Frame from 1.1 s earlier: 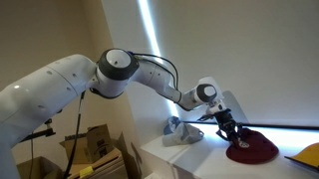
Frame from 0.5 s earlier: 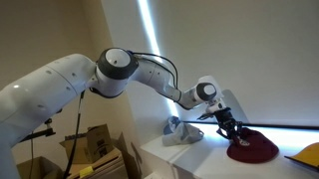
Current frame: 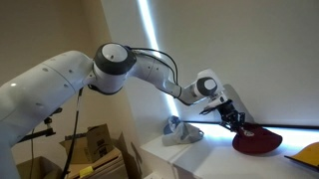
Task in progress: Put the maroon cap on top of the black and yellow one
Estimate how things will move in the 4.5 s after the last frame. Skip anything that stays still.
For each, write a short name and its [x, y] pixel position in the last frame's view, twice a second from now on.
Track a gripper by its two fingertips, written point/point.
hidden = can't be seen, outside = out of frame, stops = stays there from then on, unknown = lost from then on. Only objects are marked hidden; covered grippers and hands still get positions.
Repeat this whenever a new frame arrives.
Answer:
maroon cap: [257, 139] [262, 132] [287, 129] hidden hidden hidden hidden hidden hidden hidden
gripper: [240, 137]/[242, 136] [243, 129]/[245, 128] [266, 123]/[268, 121] [308, 121]/[312, 119] outside outside outside outside [292, 75]/[317, 52] [264, 59]/[287, 39]

